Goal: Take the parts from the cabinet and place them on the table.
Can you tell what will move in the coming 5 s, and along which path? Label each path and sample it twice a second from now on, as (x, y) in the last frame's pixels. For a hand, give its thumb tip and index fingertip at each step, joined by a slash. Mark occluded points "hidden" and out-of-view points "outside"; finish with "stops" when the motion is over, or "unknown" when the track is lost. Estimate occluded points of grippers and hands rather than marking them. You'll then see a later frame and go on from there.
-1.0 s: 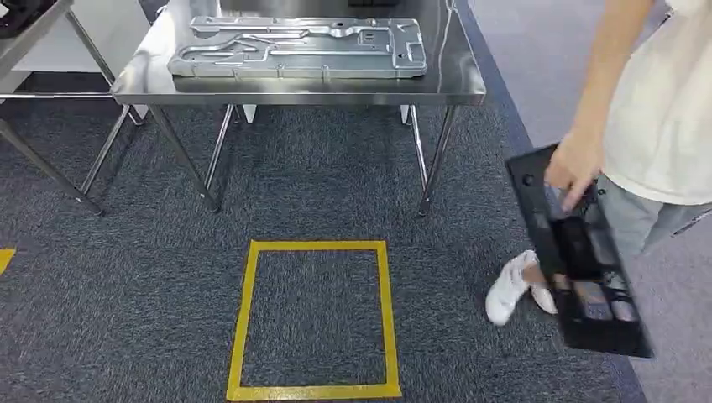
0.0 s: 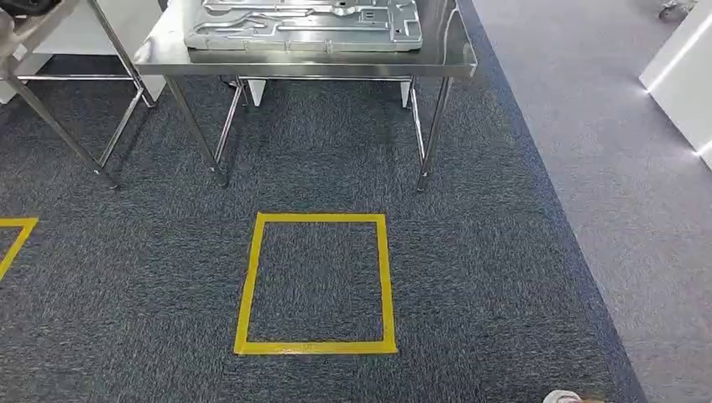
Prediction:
human hand: outside outside outside outside outside (615, 195)/(622, 208) (655, 114)/(649, 127) (645, 93)/(639, 95) outside outside outside

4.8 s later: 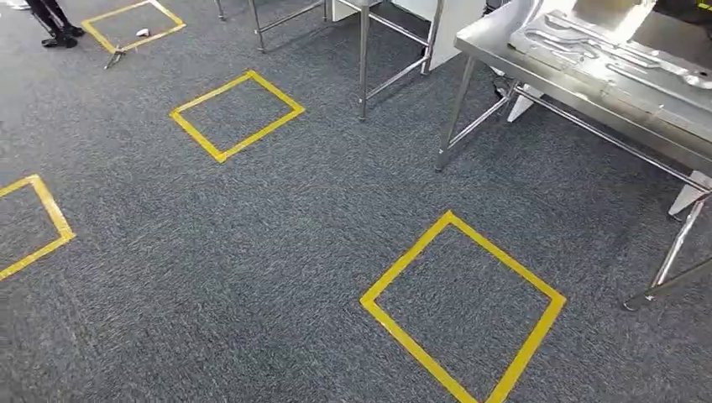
black plastic panel: hidden hidden hidden hidden hidden hidden hidden hidden (36, 188) (39, 189) (62, 187)

